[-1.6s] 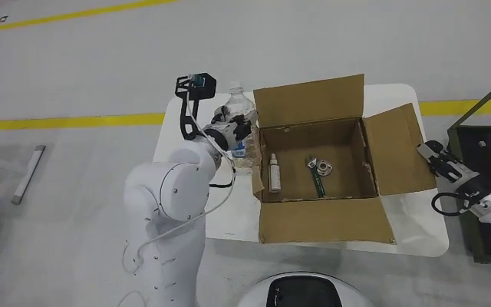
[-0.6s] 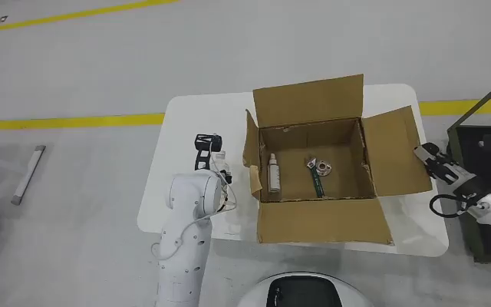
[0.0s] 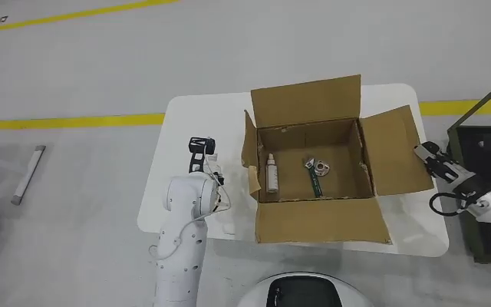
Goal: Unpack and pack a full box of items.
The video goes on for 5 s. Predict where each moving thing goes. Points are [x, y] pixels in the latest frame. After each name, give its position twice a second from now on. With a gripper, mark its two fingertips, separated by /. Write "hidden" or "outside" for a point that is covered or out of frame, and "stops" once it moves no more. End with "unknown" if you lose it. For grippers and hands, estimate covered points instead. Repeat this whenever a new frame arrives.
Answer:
clear plastic water bottle: [210, 185] [204, 186] [200, 187] [201, 187] [204, 188] [208, 188] hidden hidden hidden hidden hidden
robot's left gripper: [200, 175]/[221, 177] [193, 178]/[213, 180] [191, 180]/[214, 182] [182, 173]/[223, 176] [175, 115]/[228, 122] [263, 127]/[265, 128] [261, 138]/[262, 139] [247, 138]/[247, 138] [242, 137]/[252, 142] [198, 118]/[250, 131] [193, 119]/[246, 131]
robot's right gripper: [414, 146]/[414, 146] [420, 146]/[421, 146] [417, 145]/[425, 146] [427, 137]/[436, 139] [448, 119]/[448, 119] [408, 140]/[408, 140] [406, 142]/[406, 142] [402, 146]/[403, 146] [403, 143]/[404, 143] [356, 169]/[356, 169] [352, 170]/[352, 170]

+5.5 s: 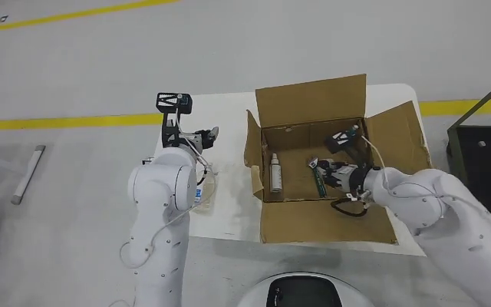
robot's right gripper: [315, 170]/[315, 170] [305, 169]/[305, 169] [308, 164]/[309, 164] [308, 165]/[308, 165] [302, 168]/[302, 167] [282, 167]/[298, 164] [274, 170]/[295, 167] [267, 175]/[298, 170] [270, 176]/[302, 173] [276, 169]/[314, 166] [272, 171]/[304, 167]

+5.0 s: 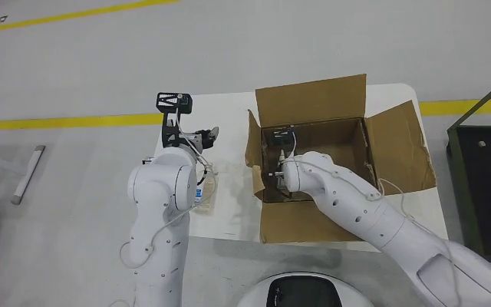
small white spray bottle: [282, 170] [283, 171] hidden hidden [298, 163] [325, 150] [361, 148] [477, 173] [443, 214] [415, 220] [408, 216]
robot's right gripper: [272, 171]/[304, 167] [270, 172]/[297, 168] [275, 173]/[290, 171] [273, 173]/[283, 172] [290, 165]/[302, 165] [314, 155]/[325, 156] [339, 139]/[351, 140] outside [432, 217]/[448, 219] [407, 223]/[421, 224] [399, 219]/[414, 219]

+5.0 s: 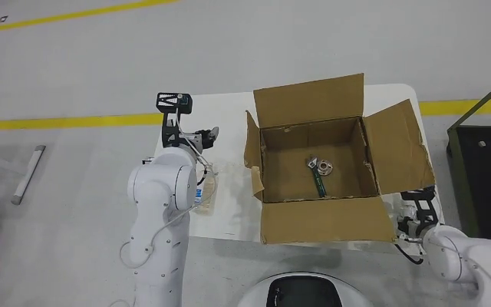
robot's right gripper: [399, 219]/[414, 219] [398, 215]/[426, 217] [480, 183]/[483, 184] [412, 122]/[413, 121] [341, 158]/[342, 158] [328, 167]/[328, 167] [324, 173]/[326, 172] [308, 172]/[326, 167] [306, 176]/[324, 170] [302, 173]/[322, 167] [307, 179]/[326, 172]

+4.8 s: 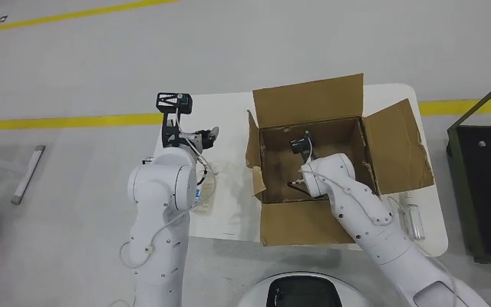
green-handled adjustable wrench: [316, 177] [316, 177] [316, 177] [316, 177] [316, 177] [315, 174] [315, 165] [318, 159] [347, 144] [391, 129] [422, 151]
robot's right gripper: [306, 177]/[325, 170] [305, 181]/[323, 174] [304, 177]/[322, 171] [306, 176]/[322, 171] [308, 177]/[323, 173] [312, 174]/[313, 174] [307, 164]/[308, 164] [317, 156]/[318, 156] [316, 157]/[316, 157] [415, 119]/[413, 119] [480, 138]/[481, 138]

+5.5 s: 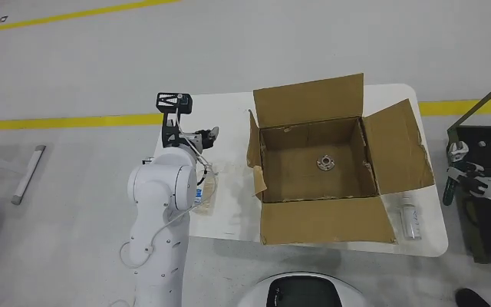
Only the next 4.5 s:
small white spray bottle: [410, 216] [410, 216] [410, 216] [410, 216] [405, 216] [394, 216] [391, 216] stops
green-handled adjustable wrench: [453, 173] [444, 187] [435, 202] [426, 214] [422, 213] [421, 213] hidden hidden hidden hidden
robot's right gripper: [450, 170]/[452, 170] [437, 199]/[439, 199] [429, 208]/[431, 208] [424, 209]/[425, 209] [410, 208]/[428, 207] [444, 174]/[466, 176] [400, 136]/[400, 136] [333, 156]/[333, 156] [331, 153]/[332, 153] [328, 147]/[328, 147]

